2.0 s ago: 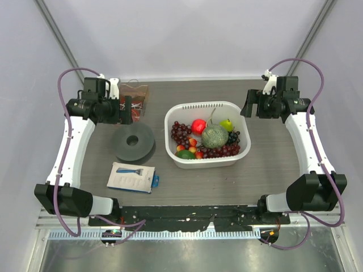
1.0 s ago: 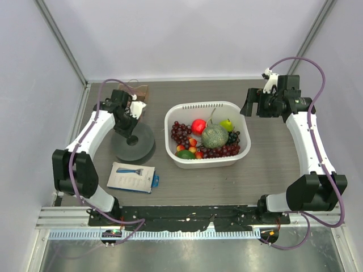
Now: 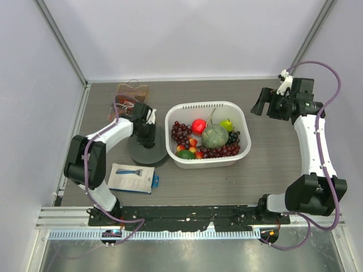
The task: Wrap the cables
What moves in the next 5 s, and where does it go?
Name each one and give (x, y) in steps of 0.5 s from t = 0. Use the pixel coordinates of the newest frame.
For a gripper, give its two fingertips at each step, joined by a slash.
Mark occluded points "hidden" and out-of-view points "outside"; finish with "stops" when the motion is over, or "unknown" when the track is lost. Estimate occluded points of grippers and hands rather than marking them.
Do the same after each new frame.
dark grey spool: (149, 147) (166, 147) (196, 147) (196, 151) (181, 152) stops
white basket of fruit: (208, 134) (227, 133) (258, 132) (265, 133) stops
robot's left gripper: (154, 146)/(154, 146) (172, 148)/(172, 148) (201, 147)/(201, 147) (200, 149)/(200, 149) (181, 152)/(182, 153) (139, 96)/(158, 100) (107, 94)/(125, 101) (110, 107)/(122, 116) (117, 110)/(122, 116) (120, 115)/(120, 116) (120, 99)/(120, 99)
robot's right gripper: (252, 111)/(270, 115) (258, 108)/(275, 113) (261, 102)/(279, 106) (256, 102)/(273, 105) (237, 105)/(254, 105) (223, 99)/(239, 92) (219, 101)/(234, 92) (219, 104)/(234, 95) (219, 104)/(233, 95) (219, 104)/(233, 95) (221, 104)/(237, 96)

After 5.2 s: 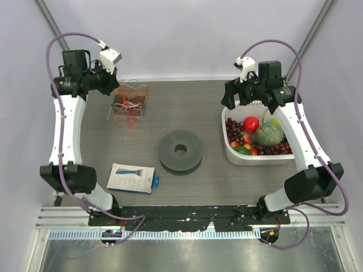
thin orange cable: (126, 110) (144, 92) (159, 81) (152, 89) (158, 93) (158, 91) (157, 89) (158, 88) (165, 83) (184, 74) (189, 79)
robot's left gripper: (120, 85)/(120, 85) (144, 39)/(144, 39) (148, 26)/(148, 27) (156, 49)/(157, 49) (158, 56)/(158, 56) (114, 56)/(126, 56) (125, 89)/(132, 97) (146, 96)/(150, 103) (143, 100)/(143, 100) (116, 95)/(116, 95) (116, 111)/(117, 113)
robot's right gripper: (222, 103)/(238, 94) (219, 87)/(234, 76) (208, 94)/(219, 79) (166, 92)/(175, 71) (149, 76)/(155, 67) (151, 68)/(151, 68) (150, 68)/(150, 68) (149, 68)/(149, 68) (153, 65)/(153, 65) (180, 52)/(180, 52) (180, 57)/(180, 57)

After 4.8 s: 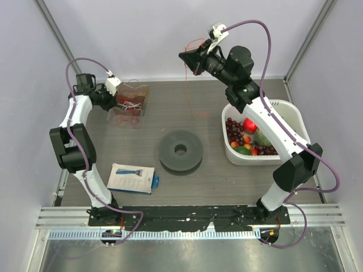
thin orange cable: (190, 80) (187, 79) (188, 75) (185, 85) (184, 90) (180, 99) (182, 96) (183, 92) (187, 82) (194, 86) (203, 80)
robot's left gripper: (117, 104)/(117, 104) (111, 106)/(119, 115) (133, 72)/(144, 86) (169, 76)/(174, 90) (174, 76)/(177, 87) (176, 82)/(176, 83) (165, 66)/(166, 66) (174, 75)/(174, 75) (164, 54)/(164, 54) (130, 19)/(130, 19) (147, 45)/(158, 50)
robot's right gripper: (180, 54)/(180, 54) (181, 58)/(181, 58) (177, 55)/(178, 55) (172, 64)/(172, 64) (168, 72)/(168, 72) (179, 69)/(181, 63) (201, 91)/(210, 88) (177, 109)/(183, 99) (194, 99)/(194, 99) (205, 75)/(205, 75) (201, 37)/(201, 37)

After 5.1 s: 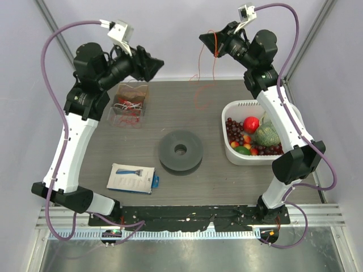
thin orange cable: (205, 77) (205, 70) (203, 71) (202, 73) (201, 73) (200, 73) (197, 78) (172, 94) (158, 124) (154, 137) (153, 137)
robot's left gripper: (151, 55)/(164, 61) (169, 94)/(176, 100) (170, 96)/(177, 103) (165, 105)/(174, 107) (167, 110)/(174, 108) (173, 109)/(174, 108) (156, 93)/(156, 93) (129, 60)/(129, 60) (122, 71)/(122, 71) (124, 84)/(124, 84) (125, 85)/(126, 85)
robot's right gripper: (200, 37)/(200, 37) (200, 34)/(200, 34) (196, 32)/(196, 32) (195, 30)/(195, 30) (194, 29)/(194, 29) (194, 28)/(194, 28) (201, 36)/(201, 36) (183, 74)/(183, 74) (162, 111)/(165, 107) (181, 113)/(188, 107) (170, 144)/(175, 139)

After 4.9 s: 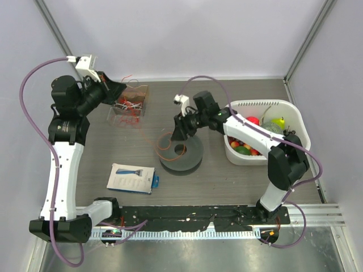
thin orange cable: (153, 137) (153, 137) (158, 128) (163, 117) (180, 86) (177, 79) (175, 75) (162, 109) (176, 115) (183, 117) (184, 118)
robot's left gripper: (125, 84)/(125, 84) (126, 86)/(126, 86) (126, 86)/(127, 86) (113, 86)/(113, 86) (90, 87)/(90, 87) (67, 95)/(67, 95) (67, 99)/(67, 99) (106, 92)/(106, 92) (158, 98)/(159, 98) (174, 95)/(175, 95) (175, 94)/(175, 94)
robot's right gripper: (173, 139)/(177, 134) (167, 142)/(172, 138) (166, 145)/(167, 144) (204, 78)/(204, 78) (290, 35)/(290, 35) (292, 39)/(292, 39) (290, 40)/(290, 40) (234, 51)/(248, 51) (221, 74)/(232, 69) (183, 103)/(189, 91) (165, 107)/(169, 98)

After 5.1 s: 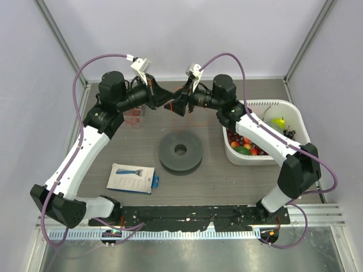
thin orange cable: (184, 118) (183, 116) (185, 116) (188, 118) (185, 122) (185, 124) (185, 125) (185, 125) (185, 126) (184, 128) (184, 129)
robot's left gripper: (174, 94)/(174, 94) (168, 90)/(168, 90) (170, 92)/(170, 92) (150, 94)/(157, 96) (164, 97)/(166, 100) (171, 110)/(173, 113) (171, 107)/(173, 110) (172, 109)/(174, 112) (176, 112)/(177, 113) (170, 119)/(170, 119) (171, 124)/(172, 124)
robot's right gripper: (166, 106)/(171, 96) (171, 104)/(177, 94) (162, 103)/(163, 102) (173, 105)/(173, 105) (170, 122)/(170, 122) (169, 124)/(169, 124) (170, 127)/(170, 127) (170, 127)/(170, 127) (170, 128)/(170, 128) (174, 124)/(174, 124) (177, 123)/(177, 119)

